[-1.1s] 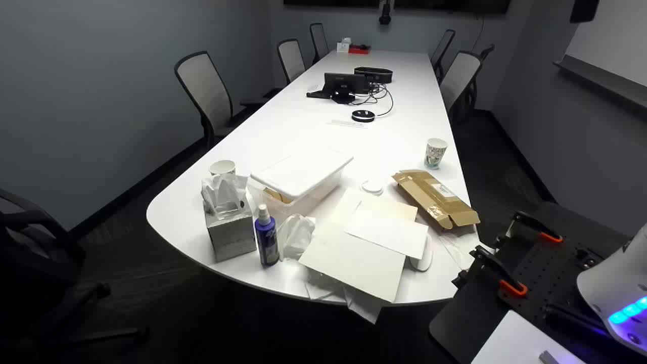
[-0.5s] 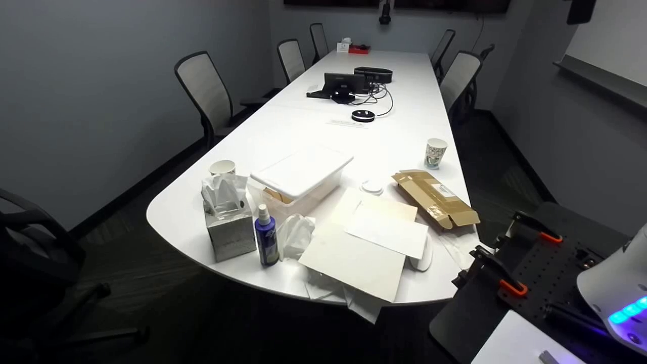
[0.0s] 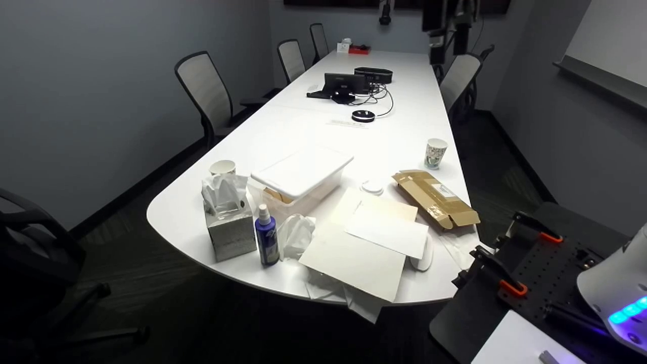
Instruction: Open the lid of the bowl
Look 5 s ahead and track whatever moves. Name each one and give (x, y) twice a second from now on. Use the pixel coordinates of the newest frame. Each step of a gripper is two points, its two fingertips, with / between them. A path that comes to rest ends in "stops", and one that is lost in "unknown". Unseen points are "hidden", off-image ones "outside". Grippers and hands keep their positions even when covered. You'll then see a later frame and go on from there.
gripper: (458, 54)/(438, 62) (371, 82)/(350, 104) (326, 119)/(307, 143) (323, 118)/(304, 142) (312, 141)/(296, 164) (296, 156)/(281, 178) (289, 166)/(276, 189) (293, 170)/(281, 193) (296, 172)/(285, 195) (300, 172)/(289, 196) (303, 176)/(292, 199)

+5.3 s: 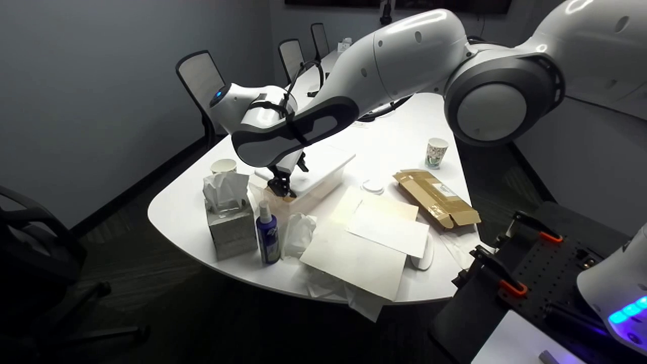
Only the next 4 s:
white rectangular lid: (306, 164) (310, 161) (314, 158) (317, 155) (321, 152) (324, 149) stops
gripper: (305, 172)/(294, 196) (312, 169)/(301, 192) (319, 169)/(308, 191) (327, 163)/(316, 184) (327, 155)/(315, 175) (326, 157)/(312, 175) (310, 160)/(294, 177) (293, 158)/(276, 174) (275, 140)/(258, 156)

